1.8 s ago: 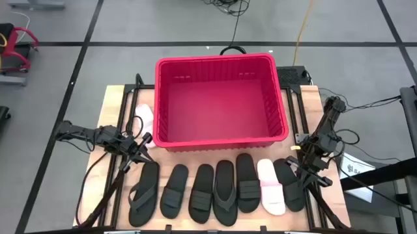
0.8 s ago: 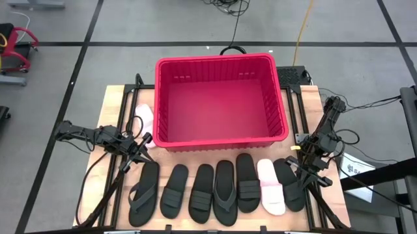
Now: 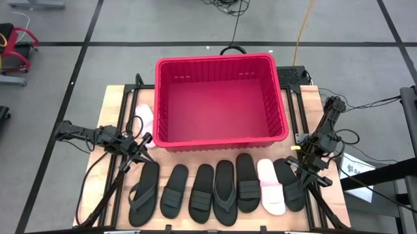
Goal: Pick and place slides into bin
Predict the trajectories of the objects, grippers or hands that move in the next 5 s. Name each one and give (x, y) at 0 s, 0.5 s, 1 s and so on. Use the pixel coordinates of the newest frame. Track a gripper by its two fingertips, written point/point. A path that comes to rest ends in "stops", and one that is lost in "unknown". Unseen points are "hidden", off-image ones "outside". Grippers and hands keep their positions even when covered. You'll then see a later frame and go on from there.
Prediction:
robot's left gripper: (153, 163)/(152, 164) (153, 163)/(152, 164) (153, 163)/(152, 164) (153, 163)/(152, 164) (153, 163)/(152, 164) (153, 163)/(152, 164) (155, 157)/(154, 158) (150, 142)/(149, 143) (150, 136)/(150, 137) (155, 135)/(155, 137) (154, 134)/(154, 135)
robot's right gripper: (299, 192)/(299, 192) (299, 192)/(299, 192) (300, 191)/(300, 191) (289, 164)/(289, 164) (282, 141)/(282, 141) (291, 111)/(291, 111) (292, 107)/(292, 107) (291, 108)/(291, 108) (293, 106)/(293, 106) (290, 133)/(290, 133) (284, 152)/(284, 152)

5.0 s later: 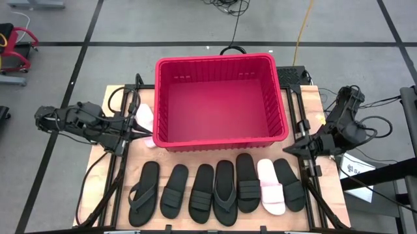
robot's right gripper: (284, 152)/(284, 152) (285, 162)/(285, 162) (277, 140)/(277, 140) (267, 157)/(267, 157) (276, 171)/(276, 171) (285, 179)/(285, 179) (289, 183)/(289, 183) (291, 180)/(291, 180) (291, 179)/(289, 173) (291, 182)/(289, 176) (293, 186)/(291, 181)

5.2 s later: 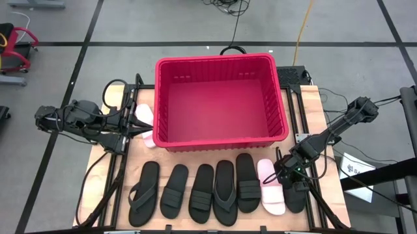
small black slide sandal: (291, 187) (291, 187) (291, 187) (291, 187) (292, 190) (293, 190) (293, 191) (294, 195) (293, 201) (280, 183) (268, 165)
robot's right gripper: (295, 188)/(293, 184) (294, 189)/(292, 185) (296, 191)/(294, 187) (292, 189)/(291, 185) (290, 196)/(289, 193) (290, 195)/(289, 194) (290, 196)/(290, 196) (291, 199)/(291, 199) (291, 204)/(291, 204) (292, 205)/(292, 205) (268, 183)/(268, 183)

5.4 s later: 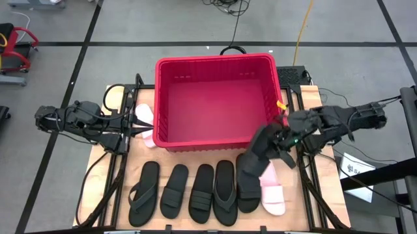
small black slide sandal: (259, 150) (249, 123) (240, 96) (236, 90) (236, 87) (241, 96) (247, 101) (249, 103) stops
robot's left gripper: (156, 127)/(155, 128) (156, 126)/(155, 128) (156, 123)/(156, 124) (156, 118)/(156, 119) (160, 115)/(160, 116) (166, 115)/(166, 116) stops
robot's right gripper: (258, 159)/(258, 159) (247, 123)/(247, 123) (237, 95)/(237, 95) (232, 97)/(232, 97) (232, 92)/(232, 92) (238, 101)/(238, 101) (246, 108)/(246, 108) (246, 107)/(246, 107) (247, 105)/(247, 105) (248, 103)/(248, 101) (243, 98)/(243, 96)

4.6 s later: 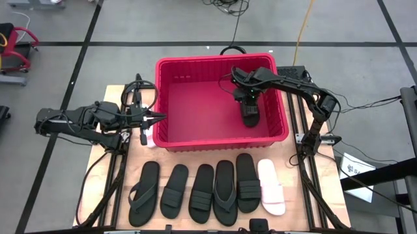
robot's left gripper: (166, 115)/(167, 116) (166, 112)/(166, 113) (164, 132)/(164, 133) (158, 166)/(158, 167) (154, 186)/(153, 187) (160, 187)/(159, 189) (169, 188)/(165, 194) (171, 189)/(168, 194) (167, 195)/(164, 201) (168, 201)/(165, 207) (169, 205)/(169, 205)
robot's right gripper: (248, 104)/(248, 100) (241, 97)/(241, 96) (247, 108)/(247, 108) (250, 129)/(250, 129) (250, 140)/(250, 140) (251, 144)/(251, 144) stops

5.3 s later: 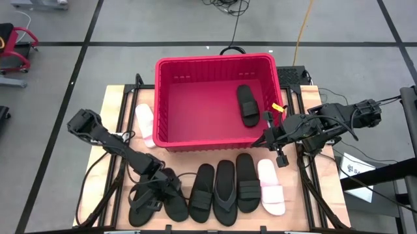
small black slide sandal: (173, 195) (180, 167) (186, 140) (195, 117) (213, 113) (227, 109) (228, 109) (229, 108) stops
robot's left gripper: (168, 204)/(168, 205) (163, 199)/(163, 199) (169, 158)/(169, 158) (194, 118)/(194, 118) (214, 113)/(214, 113) (221, 116)/(221, 116) (224, 115)/(224, 115) (220, 117)/(220, 117) (223, 114)/(223, 114) (224, 112)/(222, 115) (228, 106)/(226, 110)
robot's right gripper: (252, 146)/(252, 146) (252, 146)/(252, 146) (252, 146)/(252, 146) (250, 138)/(250, 138) (250, 127)/(250, 127) (250, 122)/(250, 122) stops

